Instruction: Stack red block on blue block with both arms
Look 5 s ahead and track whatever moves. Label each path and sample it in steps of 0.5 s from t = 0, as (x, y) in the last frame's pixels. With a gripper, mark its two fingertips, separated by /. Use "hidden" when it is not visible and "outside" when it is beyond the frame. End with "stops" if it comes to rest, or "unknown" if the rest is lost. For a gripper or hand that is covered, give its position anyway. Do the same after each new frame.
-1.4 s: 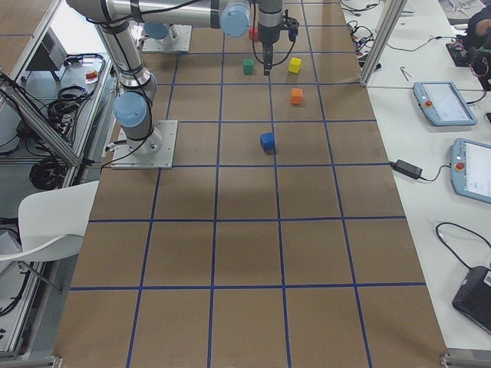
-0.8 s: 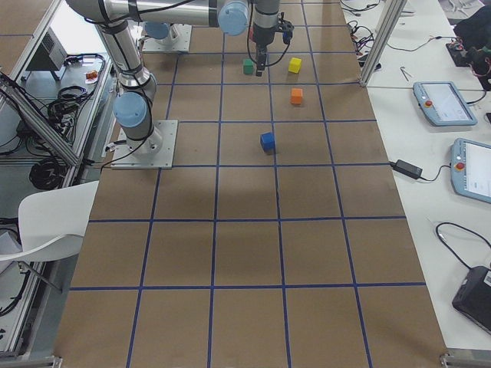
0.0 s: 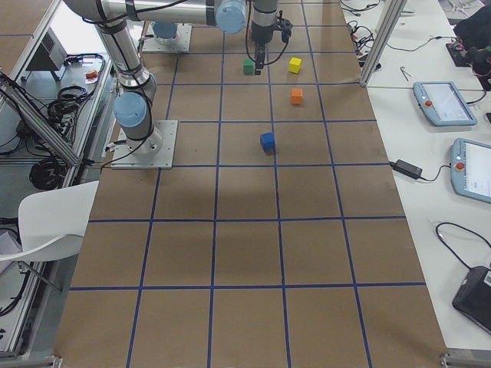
robot's left gripper: (260, 9)/(263, 18) (255, 20)/(260, 28) (252, 26)/(256, 34) (255, 28)/(258, 33) (266, 32)/(266, 37) (269, 55)/(268, 61) (272, 69)/(271, 75) (277, 61)/(276, 70) (282, 27)/(280, 35) outside outside
robot's right gripper: (257, 59)/(258, 74) (258, 59)/(258, 75) (257, 61)/(257, 76) (256, 62)/(256, 77) (255, 63)/(256, 78) (254, 65)/(254, 81) (257, 65)/(257, 80) (257, 64)/(258, 79) (260, 63)/(261, 78) (271, 55)/(275, 70) (273, 55)/(279, 67)

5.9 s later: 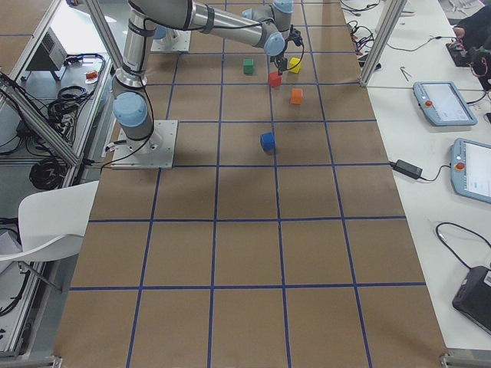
red block: (275, 79) (275, 79) (275, 79) (275, 79) (275, 76) (277, 77) (277, 91) (273, 109) (270, 127) (269, 132) (268, 134)
robot's right gripper: (272, 63)/(279, 76) (271, 68)/(278, 80) (270, 69)/(277, 82) (269, 71)/(275, 83) (271, 73)/(275, 80) (274, 71)/(277, 79) (270, 88)/(273, 98) (266, 111)/(270, 121) (265, 123)/(270, 133) (266, 128)/(271, 138) (265, 128)/(270, 138)

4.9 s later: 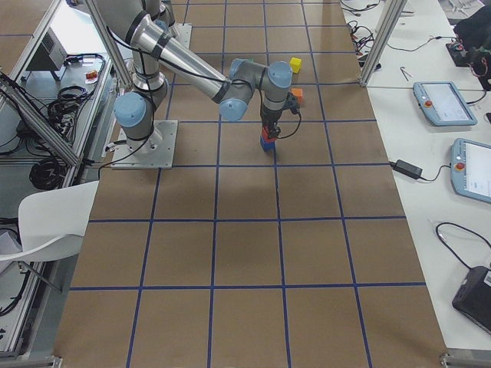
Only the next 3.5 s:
robot's right gripper: (265, 128)/(270, 138) (265, 129)/(269, 138) (264, 129)/(268, 139) (263, 124)/(271, 140) (264, 114)/(270, 132) (266, 84)/(268, 102) (264, 63)/(265, 79) (262, 58)/(262, 73)

